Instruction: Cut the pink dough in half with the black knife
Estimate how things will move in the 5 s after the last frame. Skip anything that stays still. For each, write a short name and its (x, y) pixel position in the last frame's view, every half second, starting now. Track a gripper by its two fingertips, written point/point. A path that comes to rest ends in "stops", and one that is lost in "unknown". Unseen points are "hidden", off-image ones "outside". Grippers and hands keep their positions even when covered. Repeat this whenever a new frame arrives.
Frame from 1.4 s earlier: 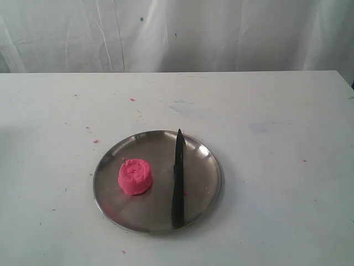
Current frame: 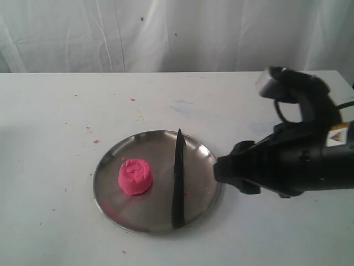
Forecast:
black knife: (179, 180) (179, 180) (179, 180) (179, 180) (179, 180) (185, 177) (200, 170) (215, 162) (195, 164) (166, 169) (113, 183)
robot's right gripper: (214, 173)/(243, 172) (175, 186)/(201, 187) (163, 183)/(187, 183) (172, 180)/(195, 173) (169, 178)/(196, 173) (167, 192)/(192, 188) (172, 192)/(184, 191) (200, 173)/(211, 167) (218, 161)/(230, 151) (180, 202)/(194, 186) (121, 208)/(137, 186)

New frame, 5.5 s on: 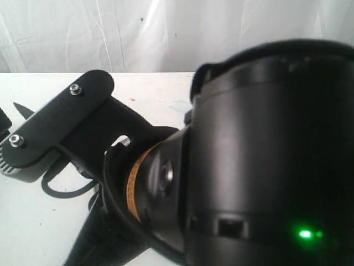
black knife: (102, 186) (91, 188) (79, 191) (67, 194) (67, 194) (61, 187) (55, 179) (53, 180) (57, 180) (62, 155) (68, 131)
robot's left gripper: (11, 137)/(4, 114) (16, 136)/(12, 113) (14, 139)/(13, 114) (29, 141)/(29, 123) (31, 132)/(30, 129) (30, 134)/(30, 131) (30, 119)/(30, 116) (55, 116)/(55, 115) (54, 119)/(55, 118) (57, 88)/(59, 86) (72, 71)/(72, 70)
robot's right gripper: (112, 209)/(130, 190) (91, 212)/(111, 194) (79, 222)/(101, 204) (69, 223)/(92, 205) (69, 226)/(92, 208) (42, 228)/(84, 196) (83, 193)/(134, 152) (117, 256)/(153, 195) (115, 180)/(153, 137) (244, 135)/(268, 106) (144, 178)/(159, 155)

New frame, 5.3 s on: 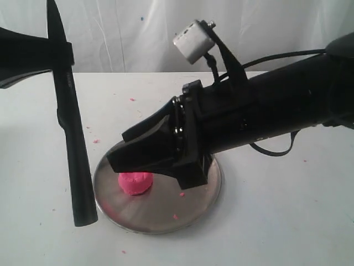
black knife: (70, 117) (76, 104) (83, 99) (83, 91) (83, 87) (82, 81) (102, 30) (166, 96) (196, 151) (167, 164) (166, 176)
robot's left gripper: (71, 56)/(70, 54) (62, 19)/(61, 16) (76, 24)/(75, 21) (74, 17)/(73, 14) (74, 16)/(72, 13) (73, 11)/(70, 7) (79, 31)/(69, 8) (85, 76)/(84, 64) (92, 108)/(100, 101) (102, 120)/(103, 120) (122, 130)/(123, 130)
robot's right gripper: (109, 161)/(123, 140) (86, 138)/(101, 115) (82, 132)/(97, 116) (82, 136)/(96, 122) (87, 146)/(97, 134) (88, 139)/(93, 134) (100, 83)/(108, 81) (219, 126)/(228, 121) (202, 185)/(208, 177) (182, 189)/(189, 181) (182, 200)/(189, 192)

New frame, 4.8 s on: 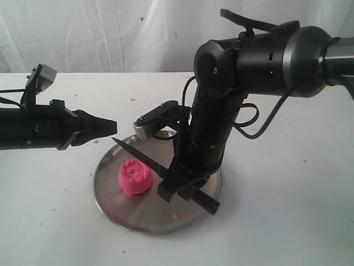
black knife: (166, 174) (163, 176) (159, 174) (157, 176) (157, 178) (156, 178) (156, 180) (156, 181) (156, 183) (155, 182) (152, 180)
robot's left gripper: (117, 129)/(118, 129) (130, 140)/(131, 140) (130, 150)/(131, 149) (131, 146)/(132, 146) (126, 148)/(127, 148) (129, 151)/(130, 151) (129, 148)/(130, 148) (131, 155)/(132, 155) stops
robot's right gripper: (182, 196)/(189, 189) (179, 197)/(185, 190) (175, 197)/(182, 190) (173, 198)/(179, 192) (171, 198)/(178, 191) (172, 197)/(178, 191) (172, 198)/(178, 191) (171, 198)/(178, 191) (172, 204)/(178, 198) (169, 200)/(175, 193) (167, 198)/(173, 192)

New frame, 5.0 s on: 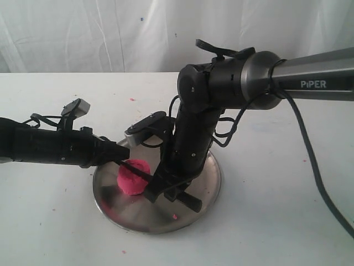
black knife: (152, 180) (152, 181) (152, 182) (151, 182) (150, 182) (150, 182) (150, 182) (152, 184) (158, 190) (164, 193) (165, 193)
pink dough: (134, 177) (134, 177) (134, 177) (133, 178) (133, 178) (133, 178) (133, 178) (133, 179) (137, 180) (141, 182) (141, 182)
robot's left gripper: (131, 156)/(132, 155) (133, 160)/(134, 160) (133, 160)/(134, 160) (133, 161)/(135, 160) (120, 143)/(121, 143) (118, 157)/(119, 156) (124, 160)/(125, 160) (124, 160)/(125, 160) (124, 160)/(125, 160) (125, 163)/(126, 163) (127, 166)/(128, 166)
robot's right gripper: (167, 198)/(173, 192) (167, 197)/(173, 191) (167, 205)/(174, 198) (164, 200)/(170, 193) (163, 199)/(169, 193) (162, 199)/(169, 193) (162, 199)/(169, 193) (164, 201)/(170, 195) (173, 210)/(179, 204) (181, 212)/(186, 206) (181, 211)/(187, 205)

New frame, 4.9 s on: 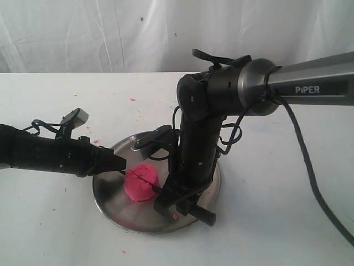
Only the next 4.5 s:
black knife: (165, 193) (165, 194) (166, 199) (166, 199) (167, 199) (170, 193) (184, 195) (182, 182) (177, 165) (173, 149)
robot's left gripper: (127, 166)/(128, 165) (127, 167)/(129, 167) (128, 167)/(129, 167) (128, 167)/(129, 167) (130, 171)/(131, 171) (132, 169)/(133, 169) (130, 155)/(131, 155) (128, 149)/(130, 149) (121, 138)/(123, 138) (115, 130)/(116, 130)
robot's right gripper: (181, 212)/(187, 205) (182, 212)/(188, 205) (183, 218)/(189, 211) (184, 220)/(190, 213) (184, 218)/(189, 211) (188, 213)/(194, 206) (200, 212)/(205, 205) (204, 211)/(210, 204) (183, 222)/(190, 216) (177, 173)/(185, 168)

